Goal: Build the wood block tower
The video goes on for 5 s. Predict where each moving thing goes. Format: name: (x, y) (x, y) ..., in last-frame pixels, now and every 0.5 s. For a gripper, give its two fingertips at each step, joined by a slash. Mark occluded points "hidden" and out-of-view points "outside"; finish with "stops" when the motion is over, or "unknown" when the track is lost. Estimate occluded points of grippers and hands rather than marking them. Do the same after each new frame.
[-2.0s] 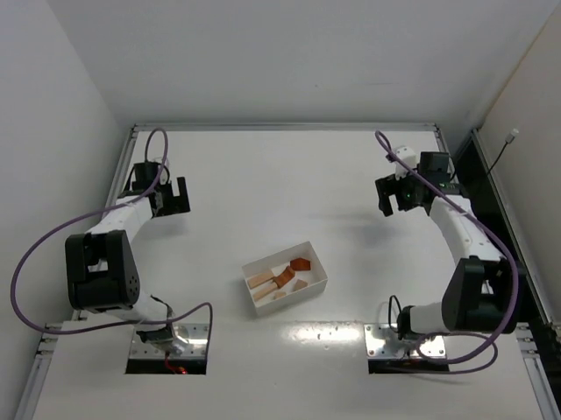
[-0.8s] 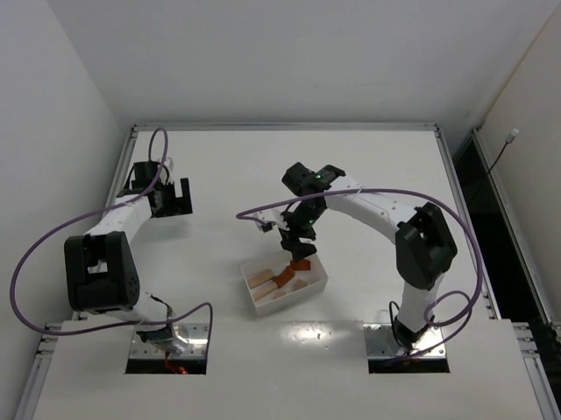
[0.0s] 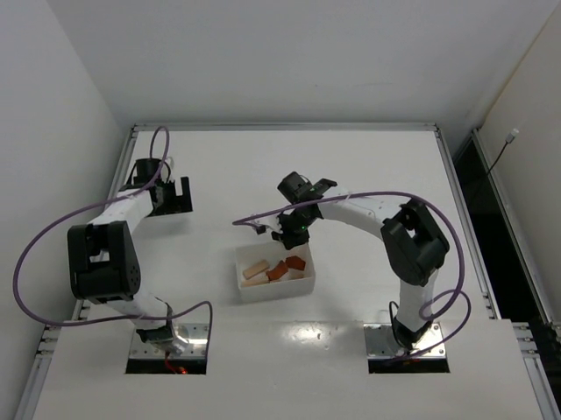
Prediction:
white plastic bin: (275, 272) (287, 193) (287, 194) (279, 195) (268, 207) (271, 200) (317, 147) (377, 162) (403, 158) (406, 158) (400, 163)
long light wood block: (256, 270) (278, 189) (276, 195) hidden (260, 231) (254, 236) stops
long light wood block: (255, 282) (279, 198) hidden hidden (259, 240) (255, 251) stops
light wood cube: (297, 278) (306, 208) hidden hidden hidden (271, 261) stops
light wood cube: (275, 283) hidden hidden hidden hidden (237, 264) stops
red-brown arch block: (277, 271) hidden hidden hidden (244, 231) (231, 250) stops
red-brown triangular block: (295, 263) (315, 203) hidden hidden hidden (250, 279) stops
robot's left gripper: (163, 213)/(191, 209) (155, 196)/(183, 190) (144, 203)/(173, 196) (143, 204)/(172, 197) (147, 210)/(176, 203) (149, 212)/(178, 205) (149, 209)/(179, 203) (165, 194)/(195, 192) (170, 183)/(199, 184) (173, 187)/(201, 188) (175, 198)/(202, 199)
robot's right gripper: (287, 249)/(287, 249) (313, 177)/(313, 177) (298, 190)/(298, 190) (280, 190)/(280, 190) (276, 210)/(276, 210) (272, 200)/(272, 200) (327, 144)/(327, 144) (396, 164)/(396, 164) (421, 159)/(421, 159) (414, 166)/(431, 166) (372, 163)/(391, 151)

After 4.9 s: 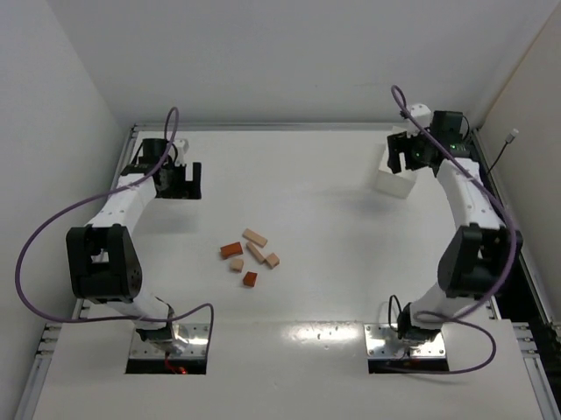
long light wood block: (255, 237) (255, 237) (255, 237) (255, 237) (257, 237) (256, 236) (256, 236) (257, 235) (262, 226) (277, 197) (280, 201)
long light wood block: (255, 252) (255, 252) (255, 252) (255, 252) (256, 251) (253, 249) (253, 248) (255, 245) (259, 229) (272, 199) (274, 203)
robot's left gripper: (174, 195)/(202, 196) (173, 199)/(201, 200) (158, 206)/(187, 205) (151, 210)/(180, 207) (150, 210)/(179, 207) (151, 211)/(180, 208) (151, 211)/(180, 208) (150, 211)/(179, 208) (153, 213)/(181, 209) (160, 209)/(188, 206) (157, 206)/(186, 203)
robot's right gripper: (388, 163)/(409, 156) (314, 220)/(321, 195) (273, 241)/(275, 217) (253, 254)/(260, 232) (259, 256)/(268, 232) (252, 252)/(261, 229) (250, 259)/(261, 235) (252, 251)/(262, 232) (262, 232)/(267, 226) (276, 196)/(284, 194) (272, 203)/(280, 203)

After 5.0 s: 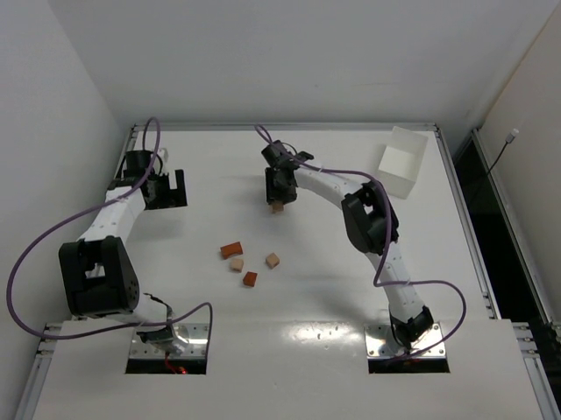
long light wood block: (280, 201) (282, 205) (282, 206) (282, 206) (282, 206) (282, 206) (282, 206) (293, 207) stops
robot's left gripper: (157, 206)/(186, 203) (158, 206)/(187, 203) (189, 211)/(217, 212) (239, 198)/(259, 199) (270, 200)/(279, 201) (271, 206)/(281, 207) (273, 211)/(278, 211) (272, 211)/(273, 211) (268, 205)/(269, 205) (267, 206)/(272, 204) (251, 203)/(259, 201)
robot's right gripper: (271, 203)/(279, 203) (269, 209)/(284, 208) (266, 181)/(292, 177) (369, 172)/(398, 172) (392, 177)/(422, 180) (395, 180)/(424, 183) (394, 181)/(423, 184) (389, 182)/(418, 184) (370, 187)/(396, 188) (350, 196)/(372, 196) (342, 205)/(346, 204)

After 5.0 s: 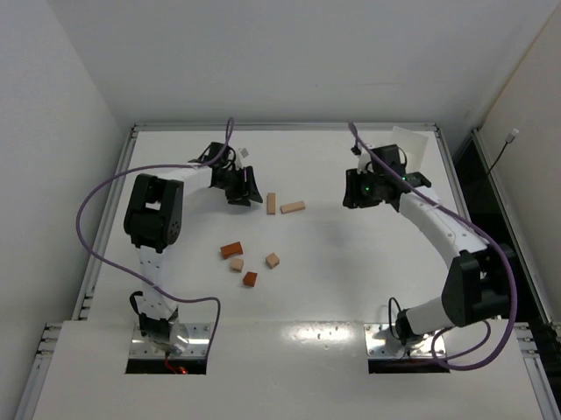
long light wood block: (293, 207) (293, 207) (293, 207) (293, 207) (291, 203) (289, 201) (284, 200) (281, 201) (269, 203) stops
long light wood block: (271, 204) (271, 204) (271, 204) (271, 204) (271, 204) (271, 204) (271, 204) (271, 204) (260, 204) stops
robot's left gripper: (253, 203)/(262, 201) (208, 174)/(232, 172) (188, 183)/(216, 179) (184, 183)/(212, 178) (185, 183)/(212, 178) (186, 184)/(213, 179) (188, 185)/(214, 180) (189, 186)/(216, 181) (195, 190)/(221, 185) (193, 209)/(219, 203) (225, 203)/(238, 202)
robot's right gripper: (343, 204)/(349, 203) (322, 211)/(322, 211) (303, 219)/(303, 219) (302, 213)/(302, 213) (301, 203)/(301, 203) (296, 196)/(296, 196) (287, 197)/(287, 197) (285, 202)/(285, 202) (277, 208)/(284, 206) (308, 196)/(323, 194) (327, 197)/(342, 194)

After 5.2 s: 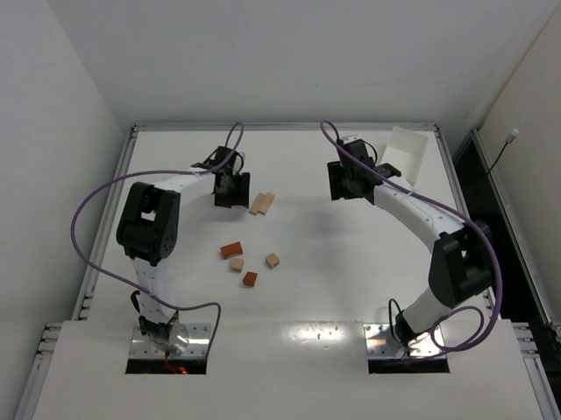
light wood cube: (273, 260) (273, 260) (273, 260) (273, 260) (273, 260) (273, 260) (273, 260) (273, 260) hidden hidden (270, 170)
robot's left gripper: (236, 207)/(249, 206) (243, 206)/(256, 206) (237, 211)/(250, 213) (219, 208)/(243, 210) (191, 218)/(218, 223) (151, 216)/(181, 212) (149, 217)/(179, 212) (150, 217)/(180, 213) (150, 217)/(180, 213) (157, 221)/(186, 218) (159, 219)/(188, 216)
robot's right gripper: (335, 193)/(351, 191) (340, 192)/(356, 190) (338, 194)/(354, 192) (317, 203)/(336, 195) (294, 242)/(303, 223) (272, 255)/(281, 237) (265, 264)/(272, 248) (268, 267)/(274, 254) (272, 267)/(275, 262) (278, 215)/(281, 209) (273, 179)/(274, 173)

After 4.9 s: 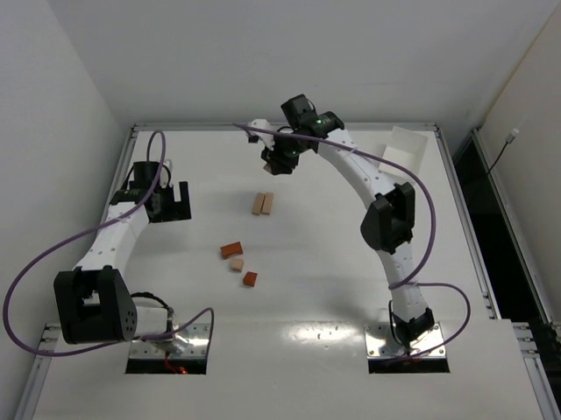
light wood cube: (270, 167) (269, 184) (264, 194) (265, 193) (265, 194) (266, 195) (263, 198) (262, 199) (262, 199) hidden (262, 199)
robot's left gripper: (159, 219)/(188, 216) (160, 220)/(189, 217) (160, 220)/(189, 217) (160, 221)/(188, 217) (161, 222)/(189, 218) (161, 222)/(189, 218) (161, 222)/(189, 218) (162, 222)/(190, 218) (162, 223)/(191, 220) (142, 229)/(171, 218) (141, 227)/(170, 216)
robot's right gripper: (272, 172)/(273, 165) (272, 190)/(272, 184) (266, 200)/(266, 194) (265, 195)/(265, 190) (269, 199)/(269, 194) (270, 198)/(270, 193) (266, 202)/(266, 195) (264, 204)/(265, 189) (269, 171)/(273, 154) (258, 270)/(258, 260) (237, 264)/(239, 250)

